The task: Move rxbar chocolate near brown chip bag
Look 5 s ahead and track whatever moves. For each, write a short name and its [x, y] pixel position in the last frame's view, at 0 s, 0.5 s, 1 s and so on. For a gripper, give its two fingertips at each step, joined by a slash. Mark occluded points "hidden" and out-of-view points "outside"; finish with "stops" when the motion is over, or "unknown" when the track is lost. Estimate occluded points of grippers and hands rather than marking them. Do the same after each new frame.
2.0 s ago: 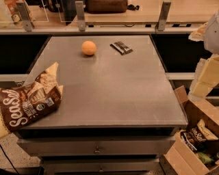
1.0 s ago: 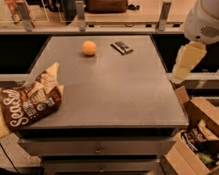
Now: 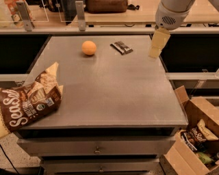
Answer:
black rxbar chocolate bar: [121, 48] [121, 48] [121, 48] [121, 48] [121, 48] [121, 48] [121, 48] [121, 48] [120, 48] [118, 49] [116, 50]
robot gripper with yellow fingers: [152, 59]/[156, 27] [143, 52]/[152, 21] [132, 46]/[142, 18] [124, 44]/[133, 19] [117, 46]/[127, 21] [111, 48]/[121, 24] [108, 53]/[118, 29] [108, 56]/[118, 33] [108, 56]/[117, 38] [110, 54]/[115, 43] [112, 53]/[114, 47]

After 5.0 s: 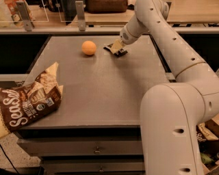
black rxbar chocolate bar: [116, 50] [118, 50] [125, 48] [129, 48] [127, 53] [120, 60] [115, 72] [105, 89] [88, 106] [81, 109] [74, 112]
robot gripper with yellow fingers: [112, 53]/[114, 47] [114, 53]/[116, 47] [122, 51]/[124, 45] [127, 52]/[128, 44] [125, 58]/[126, 49] [121, 65]/[121, 55] [116, 77]/[116, 66] [107, 94]/[106, 81] [89, 111]/[87, 98] [87, 120]/[81, 91] [85, 129]/[74, 84]

